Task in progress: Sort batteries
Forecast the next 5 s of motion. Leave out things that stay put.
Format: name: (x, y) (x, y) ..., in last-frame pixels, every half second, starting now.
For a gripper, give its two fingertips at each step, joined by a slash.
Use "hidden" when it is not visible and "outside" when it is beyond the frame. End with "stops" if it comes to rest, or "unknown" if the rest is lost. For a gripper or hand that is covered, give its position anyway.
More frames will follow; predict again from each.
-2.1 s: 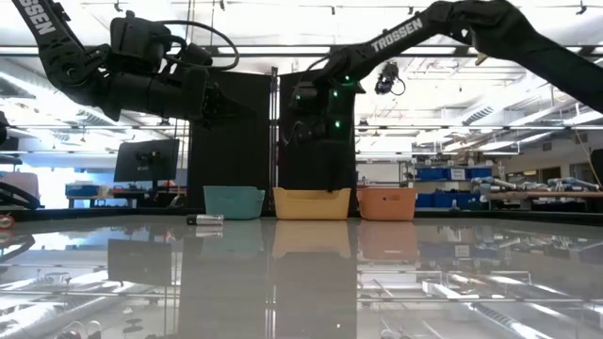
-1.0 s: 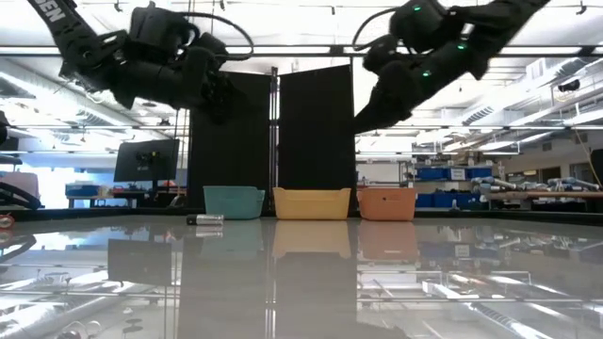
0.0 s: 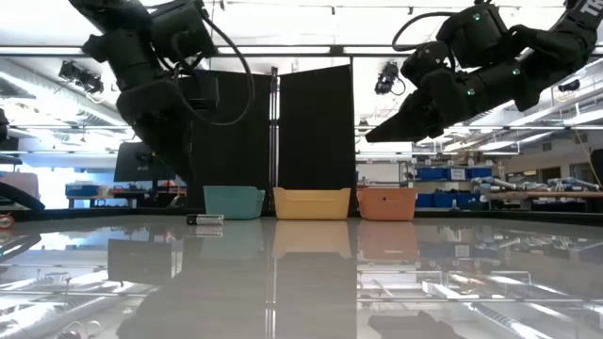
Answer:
black and silver battery: (204, 219) (204, 219) (204, 219) (204, 219) (217, 195) (240, 152) hidden hidden hidden hidden hidden
robot's left gripper: (192, 184)/(191, 182) (211, 204)/(208, 204) (207, 216)/(205, 217) (204, 224)/(203, 225) (213, 198)/(213, 198) (237, 153)/(239, 153) (229, 186)/(231, 187) (234, 205)/(236, 205) (238, 205)/(241, 205) (237, 213)/(239, 213) (240, 209)/(245, 211)
robot's right gripper: (368, 138)/(368, 138) (367, 136)/(367, 136) (369, 140)/(369, 140) (377, 152)/(377, 152) (376, 151)/(376, 152) (377, 153)/(377, 153) (379, 155)/(379, 155) (383, 159)/(383, 159) (383, 158)/(383, 158) (382, 156)/(382, 156) (380, 153)/(380, 153)

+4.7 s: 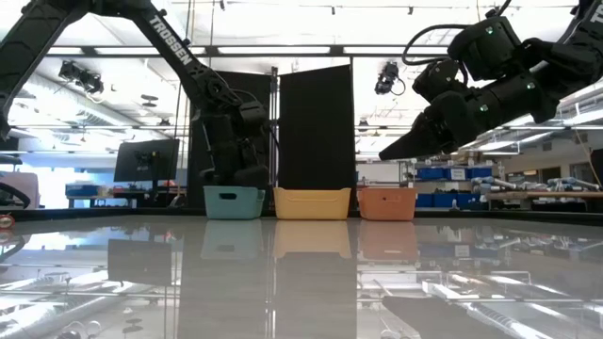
red and black battery: (4, 222) (4, 222) (4, 222) (4, 222) (4, 222) (4, 222) (7, 223) (17, 223) (138, 174) (212, 120) (275, 76)
robot's left gripper: (238, 214)/(240, 215) (245, 196)/(250, 198) (254, 155)/(254, 155) (147, 121)/(147, 121) (7, 131)/(3, 131) outside (2, 221)/outside outside (104, 197)/(99, 194) (221, 130)/(220, 127) (280, 98)/(280, 95)
robot's right gripper: (382, 156)/(382, 156) (380, 153)/(380, 153) (367, 135)/(366, 135) (345, 149)/(345, 149) (341, 144)/(341, 144) (341, 144)/(341, 144) (342, 145)/(341, 145) (342, 146)/(342, 146) (344, 152)/(344, 152) (335, 108)/(335, 109) (307, 48)/(306, 53)

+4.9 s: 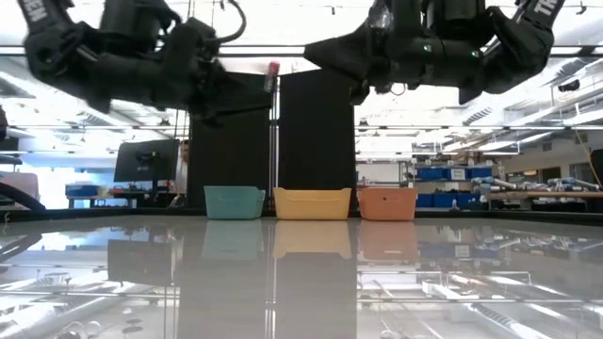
red and black battery: (271, 77) (289, 73) (308, 69) (324, 70) (343, 102) (367, 168) hidden hidden hidden hidden hidden
robot's left gripper: (269, 104)/(269, 101) (305, 85)/(305, 82) (321, 90)/(321, 88) (321, 92)/(321, 89) (316, 113)/(318, 110) stops
robot's right gripper: (309, 52)/(308, 55) (305, 51)/(306, 64) (306, 51)/(306, 57) (308, 52)/(308, 56) (332, 73)/(334, 75) (360, 166)/(363, 167) (373, 195)/(374, 194) (377, 206)/(379, 205) (377, 209)/(381, 206) (378, 202)/(379, 201) (378, 189)/(381, 188)

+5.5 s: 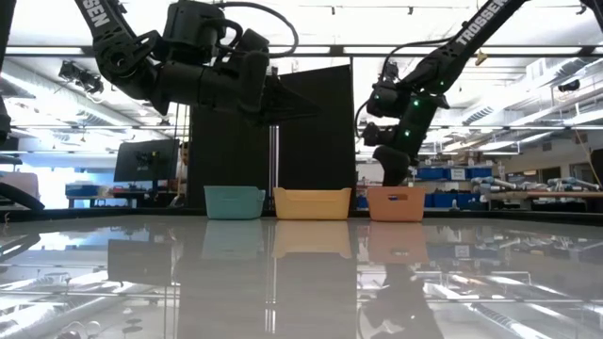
robot's left gripper: (316, 112)/(318, 109) (316, 110)/(319, 107) (316, 110)/(319, 107) (315, 105)/(317, 101) (310, 93)/(309, 92) (299, 95)/(299, 95) (275, 94)/(275, 94) (209, 88)/(209, 88) (190, 100)/(190, 100) (167, 107)/(167, 107) (164, 101)/(163, 101)
robot's right gripper: (385, 195)/(385, 195) (378, 206)/(378, 206) (366, 199)/(366, 199) (364, 186)/(364, 186) (359, 173)/(359, 173) (387, 156)/(387, 156) (413, 144)/(413, 144) (431, 132)/(431, 133) (455, 130)/(455, 130) (472, 116)/(472, 116) (470, 98)/(470, 98)

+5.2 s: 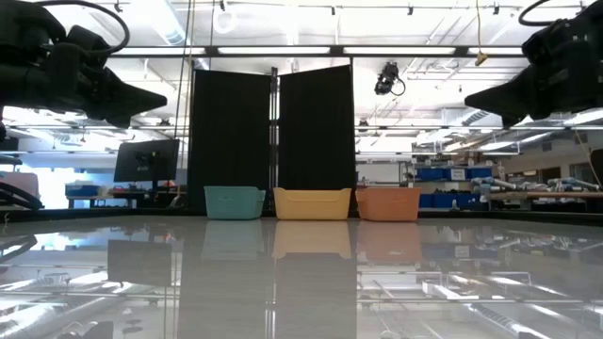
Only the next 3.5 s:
robot's right gripper: (467, 102)/(467, 103) (463, 103)/(463, 103) (458, 116)/(458, 116) (456, 131)/(456, 132) stops

